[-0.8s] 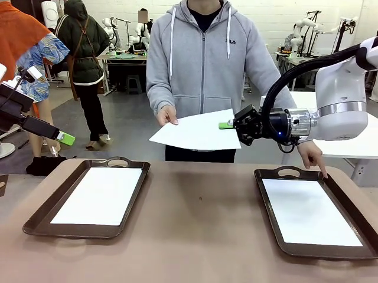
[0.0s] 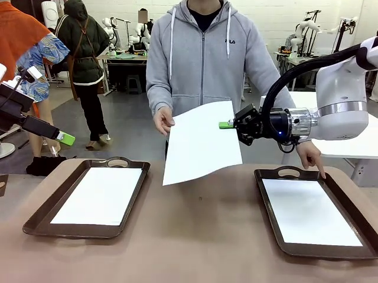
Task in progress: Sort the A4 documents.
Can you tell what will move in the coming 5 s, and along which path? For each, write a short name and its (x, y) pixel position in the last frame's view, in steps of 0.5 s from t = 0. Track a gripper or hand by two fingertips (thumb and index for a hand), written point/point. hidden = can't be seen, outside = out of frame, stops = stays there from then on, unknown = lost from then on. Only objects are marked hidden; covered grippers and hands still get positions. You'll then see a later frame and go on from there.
white A4 paper sheet: (201, 142) (217, 143) (212, 143) (240, 153) (274, 170) (301, 186) (303, 189) (302, 189) (302, 196) (305, 201) (307, 205)
hand on the left: (174, 124)/(166, 134) (176, 152)/(172, 157) (164, 159)/(160, 164) (161, 161)/(157, 166) (161, 162)/(157, 167) (161, 162)/(157, 167) stops
hand on the right: (307, 169)/(325, 178) (307, 169)/(326, 179) (306, 171)/(325, 181) (308, 169)/(327, 178) (310, 168)/(329, 176) (312, 167)/(330, 175) (314, 165)/(331, 174) stops
robot's right gripper: (220, 126)/(220, 126) (220, 126)/(220, 126) (220, 126)/(220, 126) (243, 129)/(243, 129) (281, 146)/(281, 145) (305, 164)/(305, 164) (305, 167)/(305, 167) (309, 169)/(309, 169) (309, 180)/(309, 180) (319, 189)/(319, 189) (315, 195)/(315, 195)

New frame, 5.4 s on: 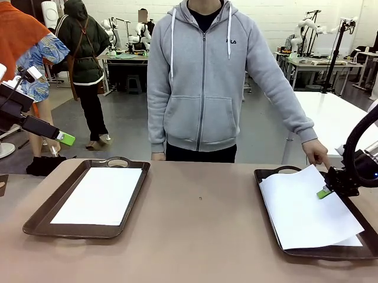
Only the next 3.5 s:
hand on the right: (312, 165)/(331, 172) (312, 166)/(331, 172) (312, 166)/(331, 172) (260, 146)/(267, 152) (236, 160)/(240, 165) (232, 162)/(236, 167) stops
robot's right gripper: (318, 196)/(318, 196) (320, 197)/(320, 196) (326, 201)/(318, 194) (336, 202)/(319, 188) (342, 201)/(322, 188) stops

